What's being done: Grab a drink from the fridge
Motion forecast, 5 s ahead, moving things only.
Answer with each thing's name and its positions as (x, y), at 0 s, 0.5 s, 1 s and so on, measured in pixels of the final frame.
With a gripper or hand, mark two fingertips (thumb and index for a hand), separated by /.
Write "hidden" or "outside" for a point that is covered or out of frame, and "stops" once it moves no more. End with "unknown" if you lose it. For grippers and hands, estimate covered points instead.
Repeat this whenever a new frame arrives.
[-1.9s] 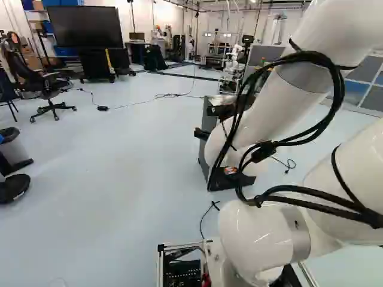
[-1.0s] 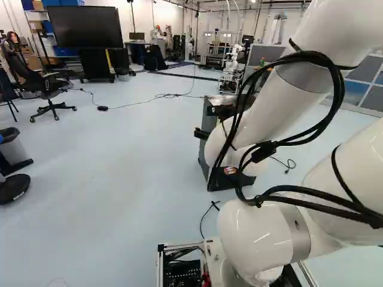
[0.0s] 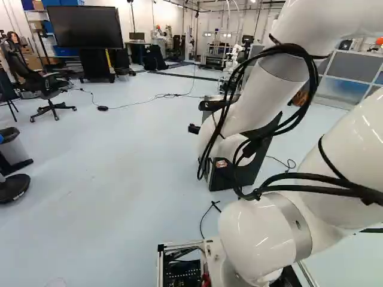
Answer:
robot's right gripper: (193, 125)/(218, 125) (188, 121)/(213, 122) (185, 118)/(210, 120) (184, 120)/(209, 124) (192, 124)/(215, 129) (199, 127)/(221, 134) (204, 124)/(224, 133) (207, 122)/(227, 132) (209, 121)/(229, 131) (212, 119)/(230, 130) (216, 118)/(234, 129)

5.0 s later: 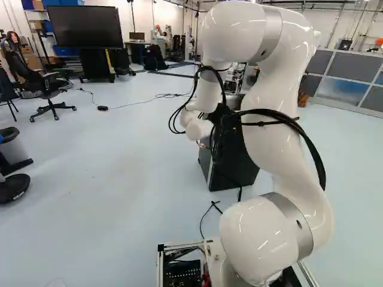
black mini fridge door: (242, 151) (242, 151) (242, 152) (246, 158) (251, 163) (257, 166) (267, 169) (275, 171) (282, 172) (287, 171) (292, 170)
red drink can: hidden hidden hidden hidden hidden hidden (254, 163) (261, 167) (268, 171) (274, 172) (280, 173)
robot's right gripper: (216, 118)/(234, 129) (218, 117)/(236, 128) (223, 117)/(240, 128) (231, 120)/(249, 133) (242, 126)/(260, 140) (254, 132)/(273, 149) (266, 139)/(286, 158) (283, 148)/(302, 171) (294, 147)/(310, 171) (303, 146)/(317, 169) (313, 145)/(324, 168)

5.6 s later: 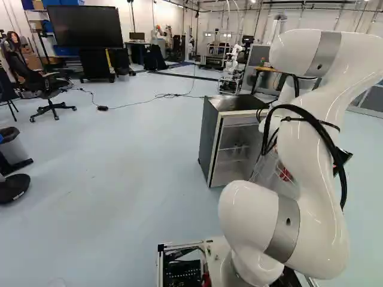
human hand: outside outside outside outside outside outside outside outside (39, 286)/(61, 258) (28, 286)/(68, 269) (24, 286)/(69, 277)
robot's right gripper: (324, 144)/(333, 167) (333, 143)/(340, 166) (334, 145)/(342, 169) (329, 146)/(342, 170) (317, 142)/(335, 165) (302, 138)/(324, 159) (289, 138)/(313, 156) (283, 140)/(307, 156) (282, 142)/(306, 156) (281, 142)/(304, 156) (277, 142)/(299, 155)

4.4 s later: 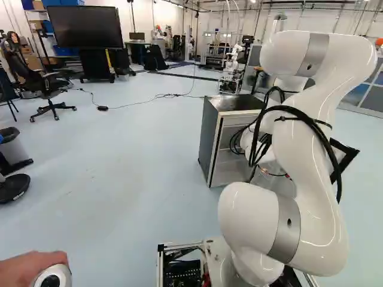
human hand: (29, 286)/(68, 267) (24, 286)/(69, 276) (23, 286)/(69, 278) (21, 286)/(68, 280) (21, 286)/(69, 279) (23, 286)/(71, 280) stops
robot's right gripper: (281, 142)/(305, 156) (278, 142)/(300, 155) (275, 141)/(295, 154) (272, 141)/(291, 153) (272, 144)/(293, 156) (273, 144)/(294, 156) (276, 139)/(297, 151) (280, 138)/(302, 151) (287, 139)/(308, 152) (293, 140)/(314, 154) (300, 143)/(310, 149)

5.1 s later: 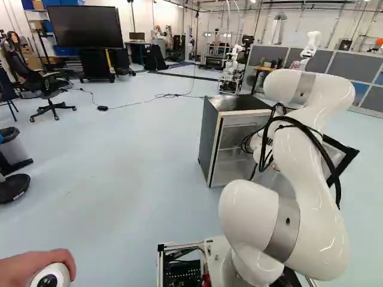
white game controller: (50, 279) (50, 279) (50, 279) (48, 277) (44, 274) (33, 267) (11, 254) hidden hidden hidden hidden
human hand: (26, 286)/(73, 279) (26, 286)/(73, 279) (26, 286)/(74, 279) (28, 285)/(70, 275) (32, 282)/(65, 269) (27, 270)/(51, 258) (8, 243)/(23, 241) outside outside outside outside
robot's right gripper: (301, 143)/(310, 149) (303, 139)/(311, 144) (304, 141)/(312, 146) (304, 144)/(313, 149) (305, 139)/(314, 144) (299, 136)/(309, 142) (290, 136)/(299, 141) (271, 131)/(280, 134) (252, 123)/(260, 126) (238, 114)/(247, 116) (238, 112)/(246, 114)

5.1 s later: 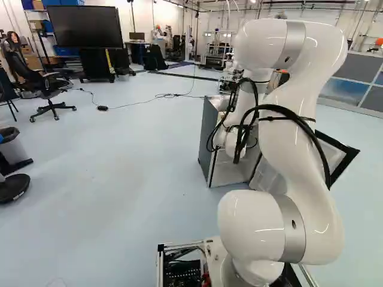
robot's right gripper: (238, 112)/(246, 114) (238, 113)/(246, 115) (237, 114)/(245, 116) (239, 108)/(247, 110) (238, 101)/(246, 103) (236, 97)/(244, 99) (233, 98)/(241, 100) (231, 98)/(238, 99) (231, 97)/(238, 98) (230, 98)/(237, 99) (225, 97)/(243, 102)

